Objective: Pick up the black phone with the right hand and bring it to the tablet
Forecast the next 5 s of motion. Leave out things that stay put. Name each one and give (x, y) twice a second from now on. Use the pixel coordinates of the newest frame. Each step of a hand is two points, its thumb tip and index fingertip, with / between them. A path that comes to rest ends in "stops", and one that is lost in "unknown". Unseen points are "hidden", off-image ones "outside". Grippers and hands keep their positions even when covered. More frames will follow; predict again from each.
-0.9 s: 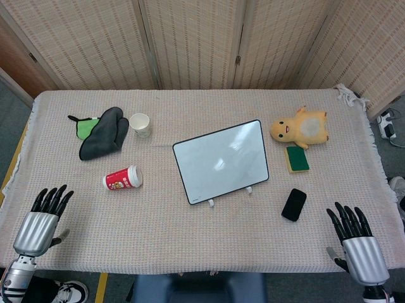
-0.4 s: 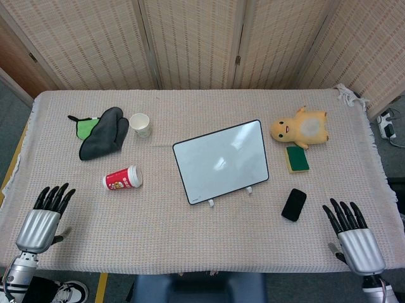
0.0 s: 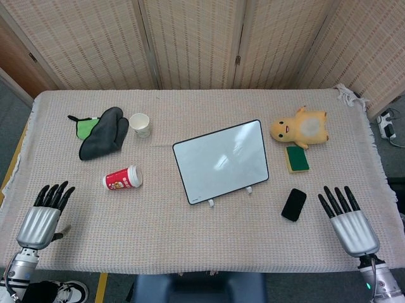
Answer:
black phone: (294, 205) (294, 205) (294, 205) (294, 205) (293, 202) (278, 193) (258, 173) (247, 162) (246, 159) stops
right robot hand: (335, 229)/(319, 194) (302, 213)/(293, 195) (294, 213)/(287, 196) (290, 213)/(285, 199) (289, 210)/(283, 196) (278, 201)/(272, 186) (259, 182)/(255, 169) (247, 171)/(242, 156) (246, 167)/(240, 152) (244, 166)/(236, 145) (244, 166)/(234, 141)

